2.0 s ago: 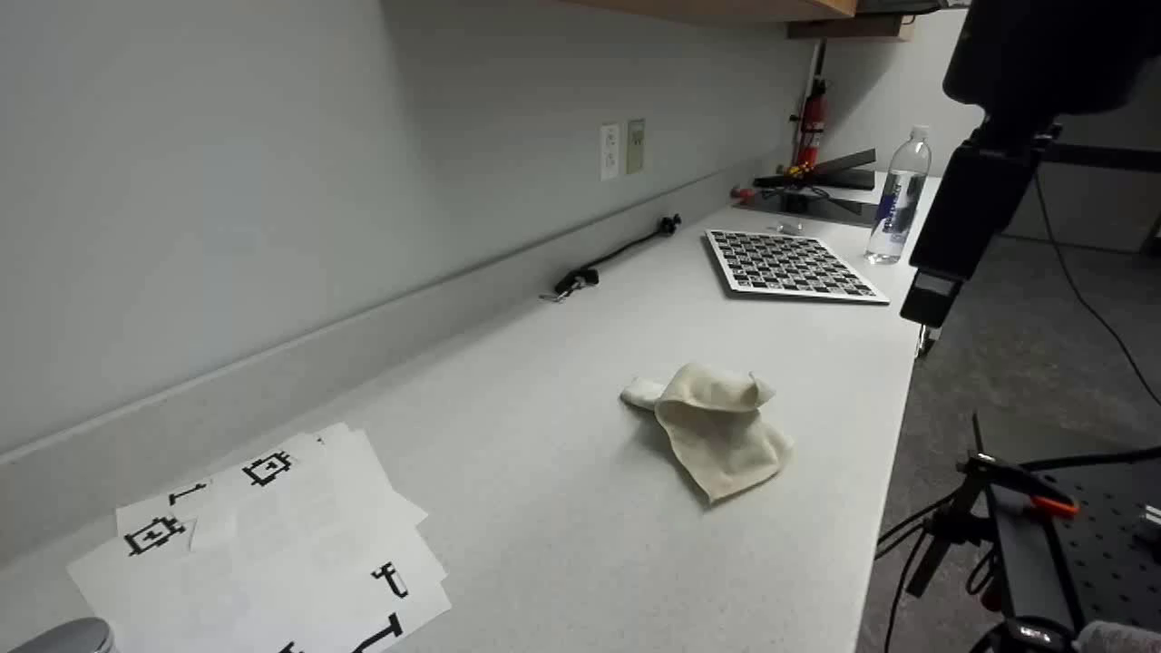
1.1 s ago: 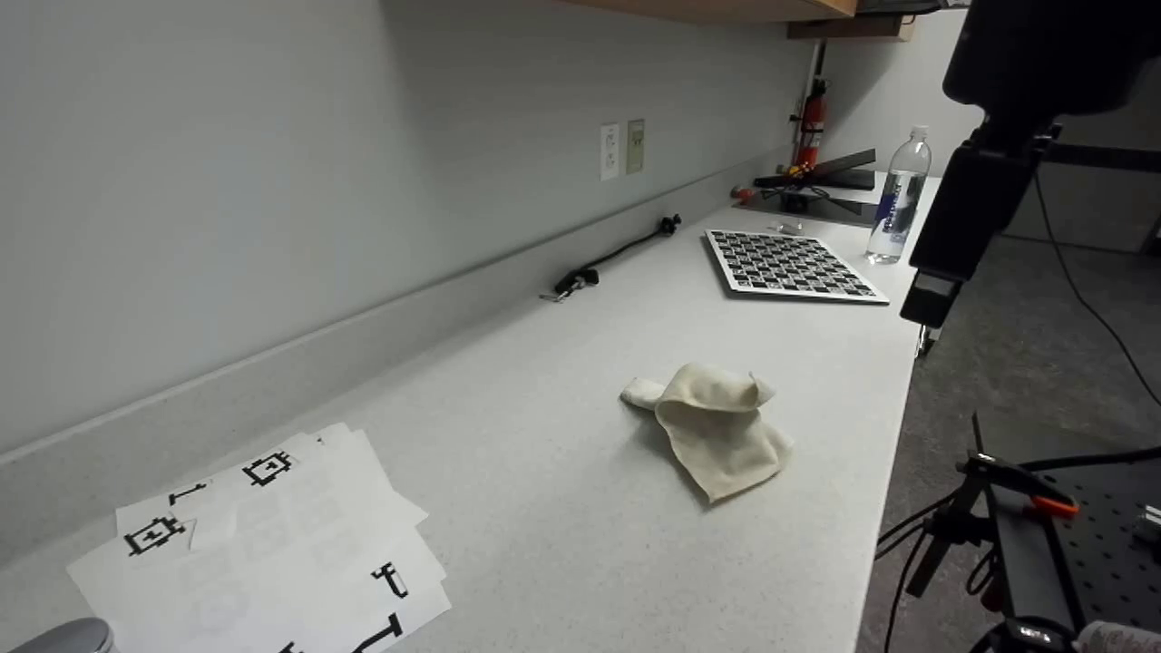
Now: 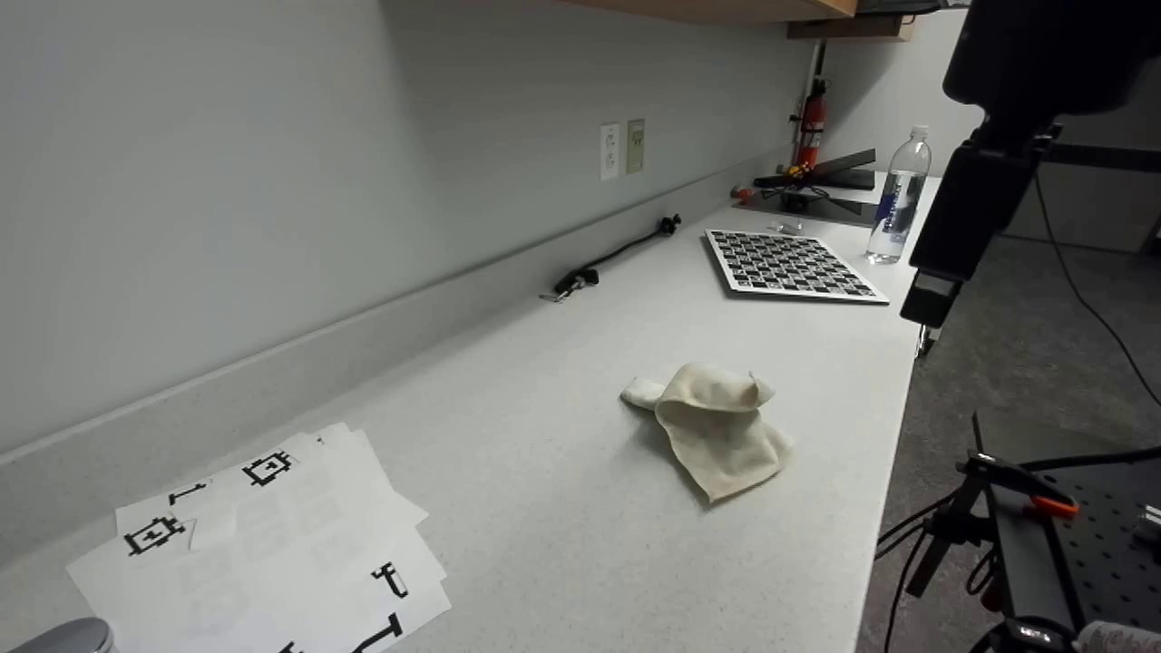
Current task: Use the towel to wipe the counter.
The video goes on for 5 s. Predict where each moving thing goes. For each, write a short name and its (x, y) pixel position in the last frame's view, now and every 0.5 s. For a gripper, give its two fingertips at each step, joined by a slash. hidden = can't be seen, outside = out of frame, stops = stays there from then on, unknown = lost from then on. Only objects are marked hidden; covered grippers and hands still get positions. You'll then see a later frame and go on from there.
gripper: (956, 255)/(919, 313) (956, 255)/(919, 313) (956, 255)/(919, 313) (956, 255)/(919, 313) (956, 255)/(919, 313) (956, 255)/(919, 313) (955, 254)/(919, 312) (948, 258)/(910, 311) (901, 299)/(874, 350) (857, 327)/(842, 382) (857, 327)/(842, 383)

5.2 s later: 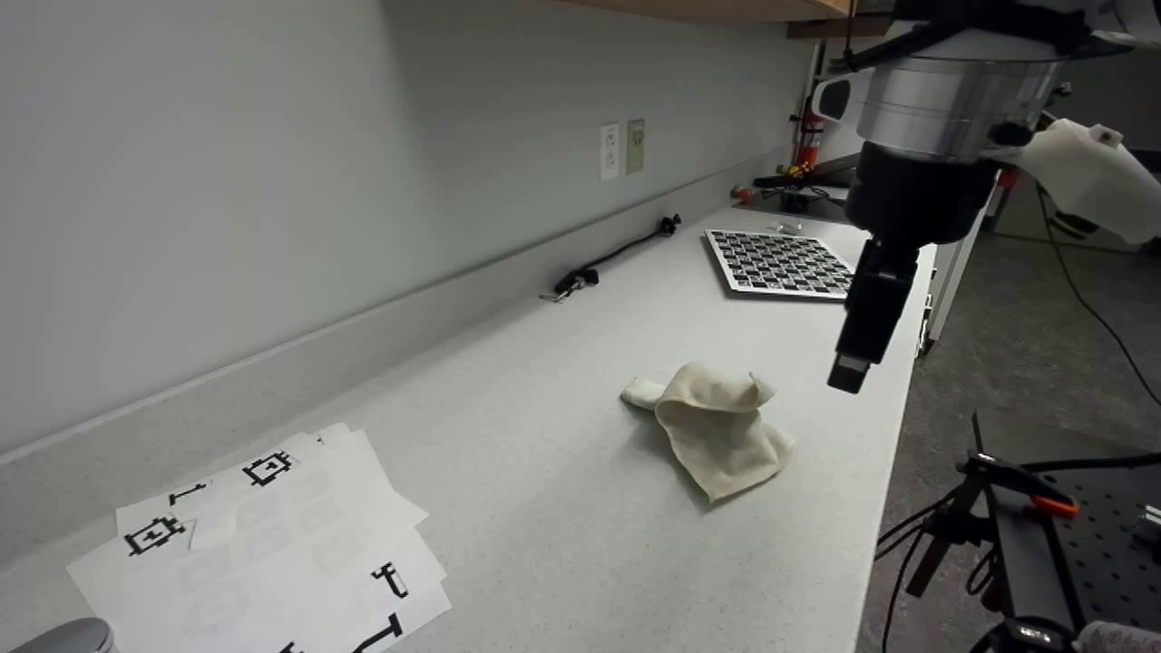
cream towel: (713, 428) (713, 428) (713, 428) (713, 428) (713, 429) (713, 431) (713, 434) (712, 436) (702, 444) (656, 464) (611, 480)
gripper: (857, 327)/(842, 383) (839, 321)/(819, 368) (790, 349)/(769, 394) (754, 359)/(735, 404) (720, 376)/(699, 421) (709, 384)/(687, 430) (709, 384)/(687, 430) (708, 386)/(689, 423) (689, 421)/(683, 433) (633, 456)/(631, 460) (530, 504)/(528, 510)

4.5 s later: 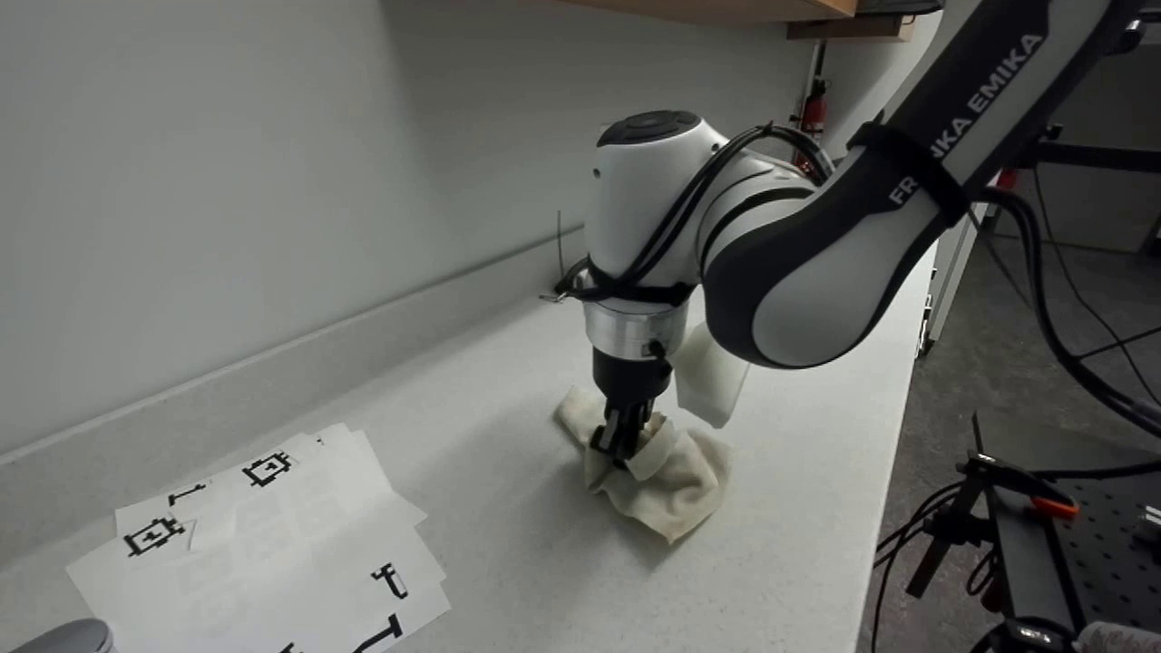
cream towel: (651, 466) (608, 481) (564, 495) (635, 437) (659, 419) (660, 422) (623, 451) (575, 486) (584, 465) (640, 419) (652, 413)
gripper: (627, 458)/(624, 463) (526, 505)/(523, 511) (540, 479)/(538, 484) (609, 423)/(606, 426) (668, 391)/(665, 394) (650, 405)/(647, 408) (564, 468)/(561, 472) (521, 502)/(517, 507) (557, 452)/(554, 456) (631, 400)/(628, 403) (642, 396)/(640, 399)

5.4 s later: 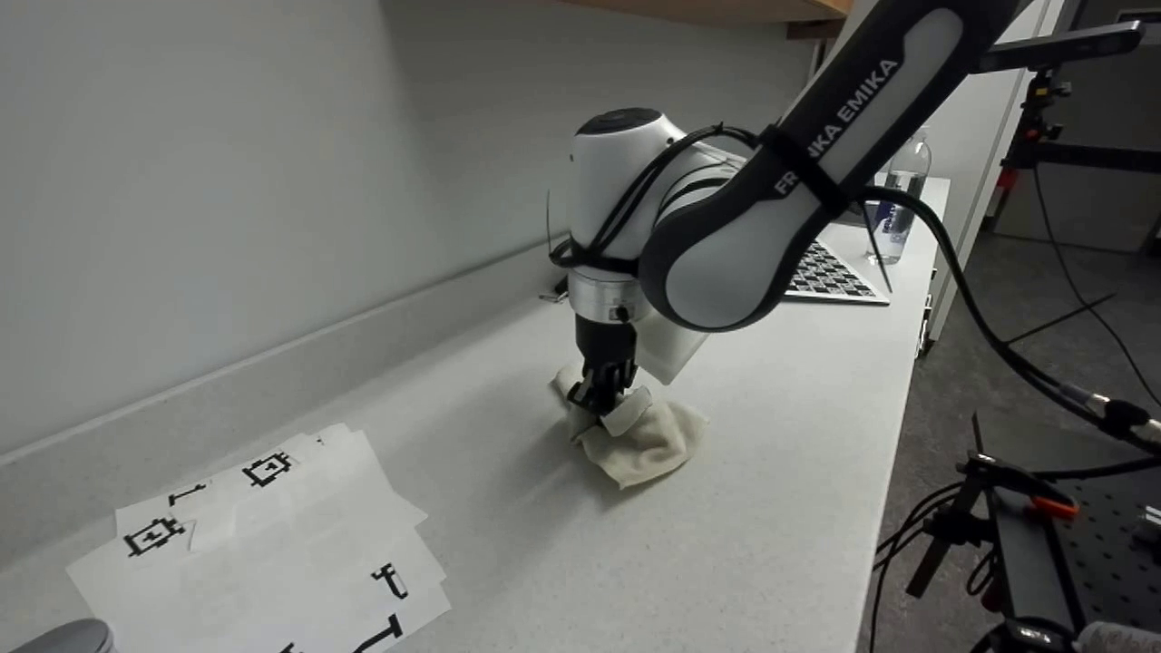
cream towel: (631, 426) (552, 499) (533, 509) (555, 473) (623, 412) (635, 421) (573, 485) (555, 503) (562, 495) (564, 478) (564, 477)
gripper: (609, 419)/(606, 422) (526, 482)/(522, 487) (489, 519)/(486, 524) (529, 459)/(526, 463) (615, 396)/(612, 399) (619, 405)/(616, 408) (549, 464)/(545, 468) (520, 495)/(515, 502) (548, 456)/(521, 494) (572, 402)/(533, 450) (577, 355)/(537, 398)

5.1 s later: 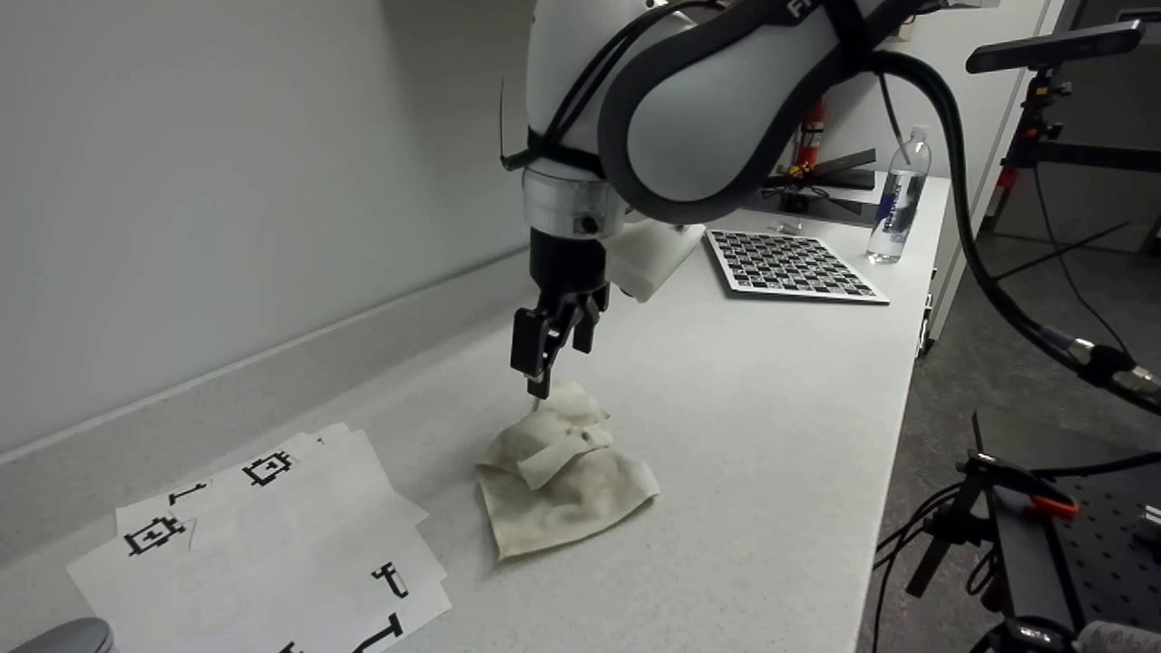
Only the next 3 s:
gripper: (580, 350)/(540, 392) (631, 347)/(596, 390) (675, 326)/(644, 366) (712, 256)/(682, 292) (729, 181)/(696, 210) (733, 168)/(700, 196) (734, 168)/(700, 196)

